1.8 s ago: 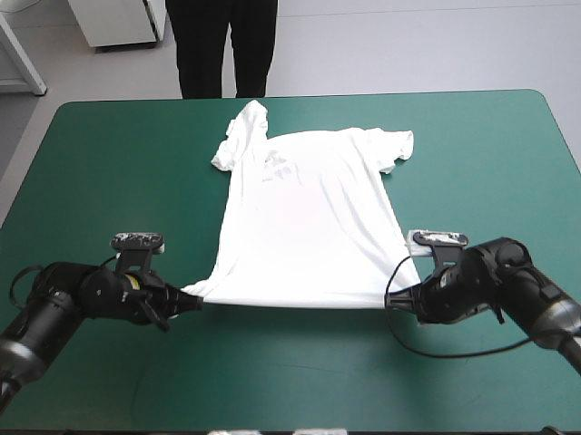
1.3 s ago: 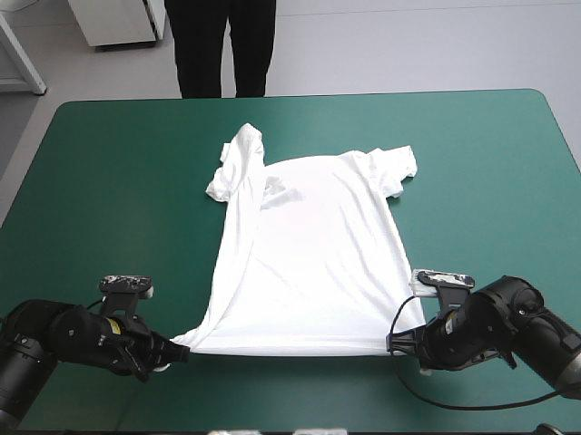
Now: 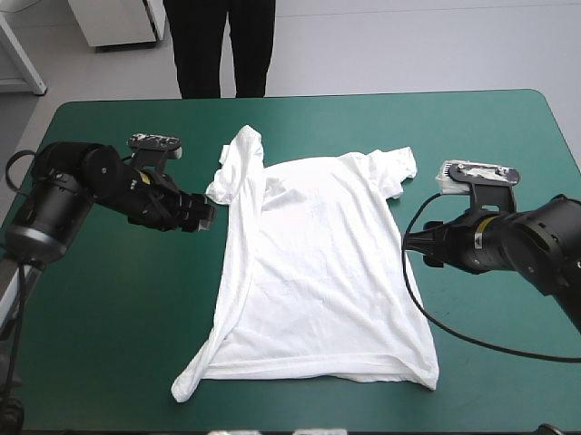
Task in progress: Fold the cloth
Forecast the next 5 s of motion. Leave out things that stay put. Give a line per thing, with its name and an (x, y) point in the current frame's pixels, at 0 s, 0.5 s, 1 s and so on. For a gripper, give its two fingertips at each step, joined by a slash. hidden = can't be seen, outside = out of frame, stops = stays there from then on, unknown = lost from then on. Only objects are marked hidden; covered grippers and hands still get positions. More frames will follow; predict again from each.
white T-shirt: (311, 269) (311, 269) (311, 269) (311, 269) (311, 269) (311, 269) (311, 268) (308, 253) (303, 198) (302, 155) (310, 146)
left gripper: (163, 226)/(204, 227) (193, 222)/(226, 225) (215, 231)/(241, 234) (227, 237)/(244, 239) (236, 236)/(240, 237) (236, 236)/(240, 237) (233, 234)/(236, 235) (213, 214)/(217, 215) (176, 149)/(180, 150) (148, 97)/(154, 98) (169, 87)/(175, 88)
right gripper: (429, 265)/(478, 268) (440, 253)/(484, 257) (440, 252)/(483, 256) (431, 249)/(472, 252) (402, 235)/(432, 236) (391, 230)/(406, 231) (385, 224)/(389, 224) (401, 207)/(404, 207) (429, 157)/(433, 157) (452, 115)/(457, 115) (446, 99)/(451, 99)

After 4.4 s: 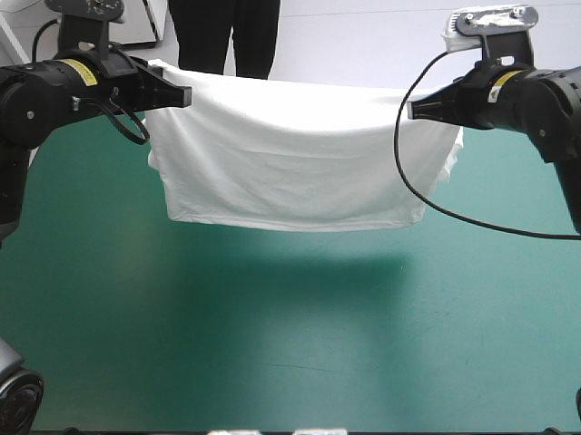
white T-shirt: (300, 153) (310, 154) (311, 117) (317, 133) (316, 171) (319, 230) (312, 252) stops
left gripper: (145, 97)/(151, 98) (163, 92)/(169, 93) (194, 70)/(199, 71) (212, 110)/(216, 111) (223, 168)/(227, 169) (202, 284)/(206, 285) (189, 310)/(201, 311) (158, 276)/(192, 280) (137, 222)/(171, 223) (159, 225)/(181, 226) (181, 228)/(190, 229)
right gripper: (451, 116)/(457, 116) (450, 106)/(456, 106) (428, 77)/(432, 77) (420, 118)/(424, 118) (416, 184)/(420, 184) (427, 291)/(431, 291) (419, 314)/(432, 314) (423, 299)/(461, 302) (441, 272)/(484, 275) stops

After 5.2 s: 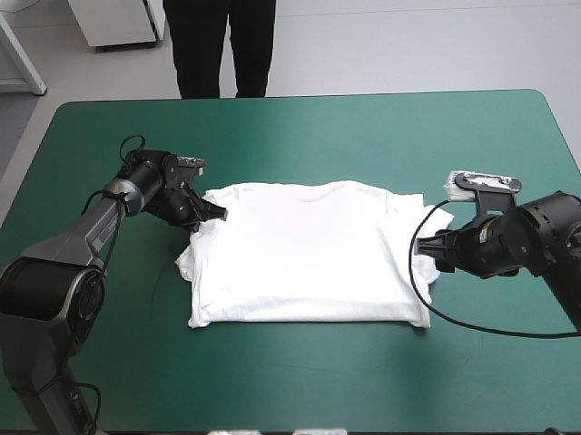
left gripper: (192, 229)/(195, 230) (225, 219)/(228, 220) (257, 210)/(261, 211) (268, 234)/(273, 236) (240, 238)/(268, 244) (191, 237)/(222, 241) (143, 237)/(179, 239) stops
right gripper: (439, 270)/(482, 274) (441, 271)/(484, 275) (443, 272)/(486, 275) (443, 272)/(486, 275) (444, 259)/(485, 263) (445, 229)/(482, 234) (446, 200)/(479, 206) (437, 213)/(464, 219) (424, 217)/(444, 221) (409, 210)/(417, 211) (389, 211)/(398, 211)

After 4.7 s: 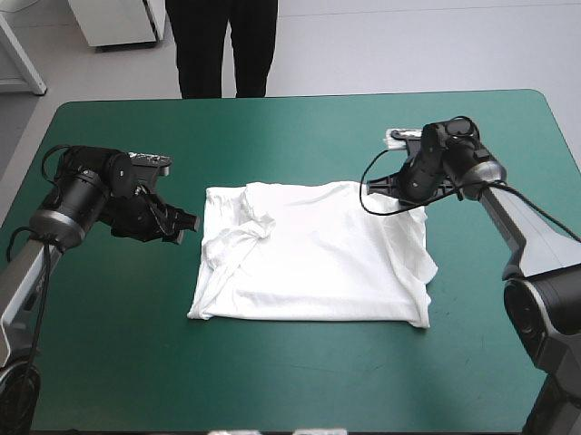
white T-shirt: (314, 253) (313, 253) (313, 253) (312, 253) (312, 253) (312, 253) (312, 253) (312, 253) (312, 253) (313, 248) (315, 235)
left gripper: (143, 239)/(178, 242) (145, 238)/(181, 241) (147, 238)/(183, 240) (153, 248)/(188, 251) (166, 276)/(200, 280) (178, 303)/(207, 306) (194, 308)/(208, 309) (204, 310)/(208, 311) (204, 310)/(208, 311) (206, 298)/(210, 299) (211, 262)/(214, 262)
right gripper: (403, 207)/(407, 208) (379, 213)/(393, 213) (355, 220)/(379, 219) (376, 232)/(407, 233) (418, 279)/(453, 284) (429, 291)/(466, 296) (426, 300)/(462, 304) (418, 310)/(451, 313) (405, 318)/(426, 320) (405, 306)/(410, 307) (415, 273)/(419, 273)

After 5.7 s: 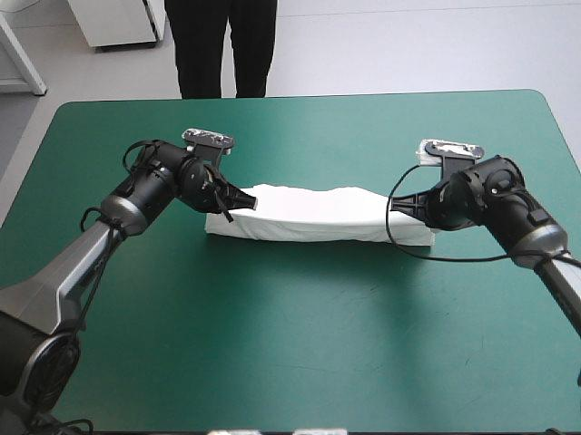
white T-shirt: (319, 215) (320, 210) (320, 210) (320, 209) (320, 209) (320, 209) (320, 209) (320, 209) (319, 209) (317, 205) (314, 198)
left gripper: (218, 209)/(221, 210) (230, 193)/(234, 194) (233, 192)/(239, 194) (216, 182)/(239, 185) (233, 176)/(261, 184) (290, 200)/(316, 213) (309, 215)/(321, 221) (318, 222)/(321, 224) (318, 222)/(321, 224) (318, 222)/(321, 224) (304, 227)/(308, 229)
right gripper: (428, 225)/(432, 225) (421, 200)/(425, 200) (411, 199)/(421, 199) (400, 186)/(426, 187) (424, 179)/(453, 181) (434, 176)/(465, 179) (433, 183)/(462, 190) (423, 201)/(450, 210) (407, 215)/(422, 221) (399, 202)/(403, 205) (389, 183)/(393, 186)

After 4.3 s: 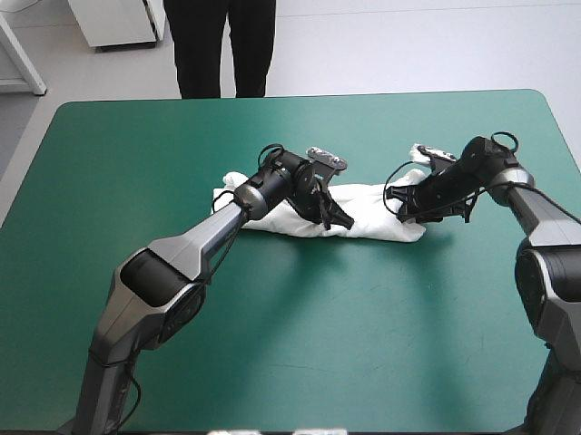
white T-shirt: (318, 209) (317, 200) (310, 196) (303, 193) (294, 193) (278, 198) (274, 200) (273, 201) (272, 203) (284, 203) (302, 202)
left gripper: (318, 222)/(321, 224) (318, 222)/(321, 224) (289, 232)/(293, 234) (260, 243)/(264, 245) (225, 256)/(229, 258) (180, 273)/(185, 275) (167, 279)/(173, 280) stops
right gripper: (400, 216)/(404, 218) (398, 187)/(401, 190) (380, 178)/(384, 181) (362, 170)/(366, 173) (333, 169)/(337, 173) (282, 186)/(286, 189) (276, 196)/(284, 198) (290, 204)/(302, 206) (303, 212)/(321, 213) (321, 214)/(335, 215) (341, 213)/(347, 214)

